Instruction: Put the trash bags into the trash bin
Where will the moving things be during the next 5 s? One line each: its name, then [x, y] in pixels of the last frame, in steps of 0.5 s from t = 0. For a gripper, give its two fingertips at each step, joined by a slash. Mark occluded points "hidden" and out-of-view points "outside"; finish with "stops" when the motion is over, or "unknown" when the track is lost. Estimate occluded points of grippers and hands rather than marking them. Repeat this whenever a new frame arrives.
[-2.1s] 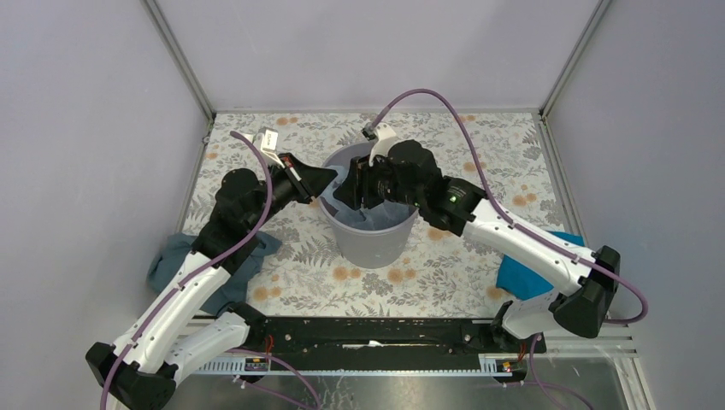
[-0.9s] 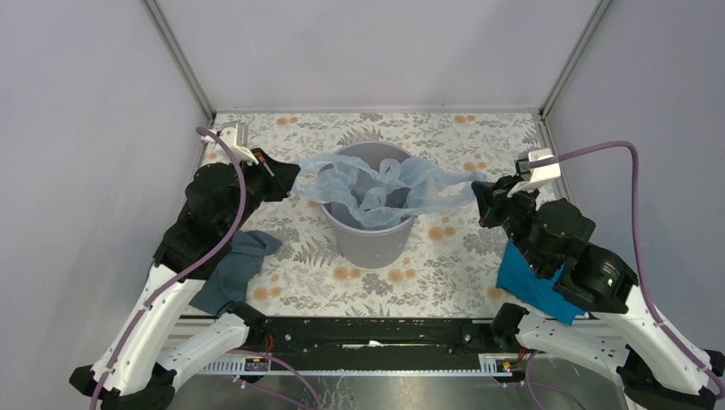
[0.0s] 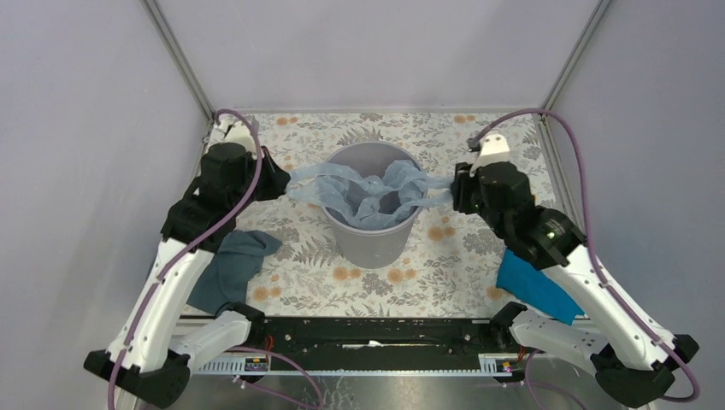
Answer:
robot's left gripper: [289, 175]/[289, 175] [307, 183]/[307, 183] [305, 183]/[305, 183] [290, 196]/[316, 191] [313, 190]/[317, 189] [296, 189]/[296, 189] [288, 212]/[288, 212] [299, 226]/[299, 226] [309, 212]/[310, 211] [310, 216]/[311, 215] [300, 226]/[313, 224]
robot's right gripper: [451, 185]/[465, 183] [424, 205]/[451, 211] [428, 187]/[429, 187] [432, 185]/[432, 185] [430, 187]/[430, 187] [451, 195]/[451, 195] [463, 219]/[463, 219] [448, 226]/[448, 226] [438, 223]/[460, 218] [435, 192]/[457, 178] [433, 177]/[433, 177]

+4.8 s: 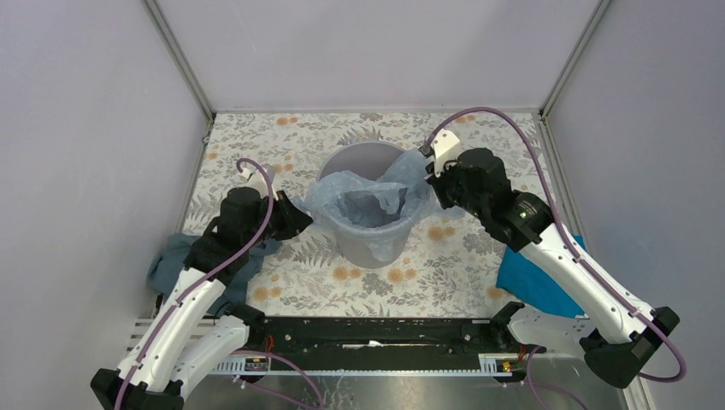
robot's left gripper: [308, 219]/[311, 218] [279, 231]/[306, 232] [292, 187]/[320, 198] [300, 180]/[329, 188] [311, 170]/[321, 171] [316, 156]/[319, 156] [318, 149]/[318, 149] [320, 175]/[320, 175] [275, 179]/[302, 172] [292, 218]/[308, 209] [328, 241]/[329, 240]
robot's right gripper: [432, 180]/[433, 180] [432, 177]/[432, 177] [430, 179]/[430, 179] [424, 174]/[430, 171] [421, 161]/[421, 161] [415, 152]/[423, 148] [415, 142]/[415, 142] [411, 163]/[416, 162] [433, 166]/[464, 161] [427, 190]/[447, 188] [423, 215]/[423, 215]

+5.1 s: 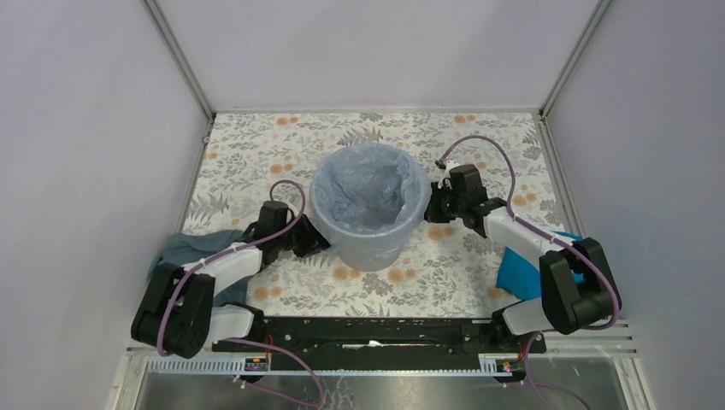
robot's right gripper: [419, 215]/[419, 215] [418, 228]/[418, 228] [442, 202]/[467, 204] [359, 175]/[392, 157] [360, 224]/[386, 205] [359, 239]/[383, 221] [360, 246]/[384, 230] [360, 246]/[384, 230] [356, 230]/[383, 216] [365, 220]/[384, 211] [353, 226]/[382, 212]

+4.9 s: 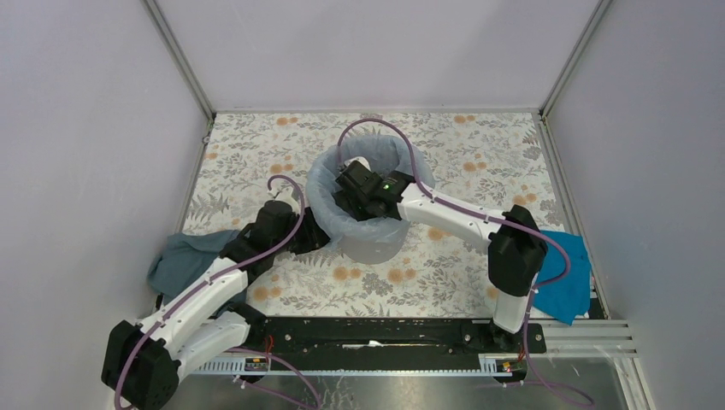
light blue trash bag: [367, 191] [367, 189] [366, 191] [365, 191] [364, 192] [364, 192] [363, 192] [359, 202] [358, 205] [372, 203] [398, 199]
grey trash bin: [368, 199] [368, 199] [367, 202] [366, 202] [365, 199] [365, 198] [364, 198] [360, 207] [359, 210] [372, 208] [397, 204]
robot's left gripper: [320, 239]/[330, 237] [312, 237]/[327, 235] [313, 237]/[328, 234] [308, 238]/[330, 234] [303, 240]/[324, 235] [287, 228]/[309, 220] [275, 219]/[301, 207] [276, 203]/[304, 192] [261, 199]/[291, 187] [278, 238]/[304, 223] [335, 251]/[352, 237]
robot's right gripper: [351, 226]/[381, 213] [351, 217]/[381, 204] [348, 211]/[379, 194] [370, 199]/[399, 183] [402, 222]/[416, 215] [401, 209]/[425, 199] [413, 165]/[427, 162] [406, 186]/[423, 182] [403, 176]/[436, 166] [426, 194]/[460, 182] [436, 208]/[469, 195]

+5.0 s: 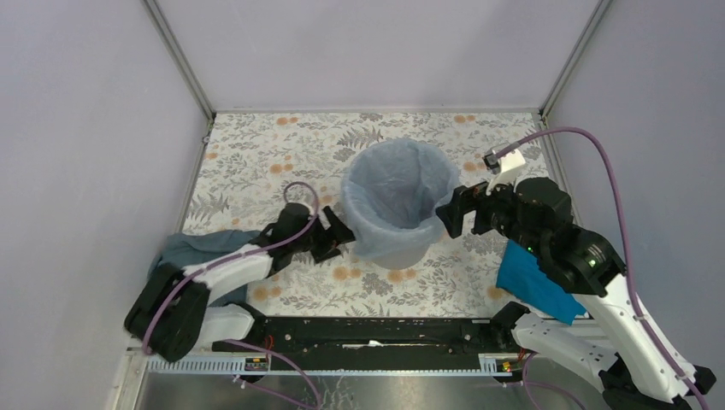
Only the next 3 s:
light blue trash bag: [400, 198] [446, 183] [489, 170] [513, 167] [520, 168] stops
grey trash bin: [399, 204] [445, 189] [488, 176] [511, 172] [518, 173] stops
robot's left gripper: [341, 250]/[358, 236] [413, 221]/[429, 210] [395, 214]/[408, 203] [448, 204]/[458, 193] [400, 202]/[416, 190] [294, 140]/[327, 145] [248, 150]/[287, 156]
robot's right gripper: [438, 209]/[471, 195] [449, 214]/[483, 201] [456, 216]/[491, 203] [459, 216]/[494, 203] [460, 216]/[495, 205] [467, 195]/[503, 181] [470, 185]/[507, 173]

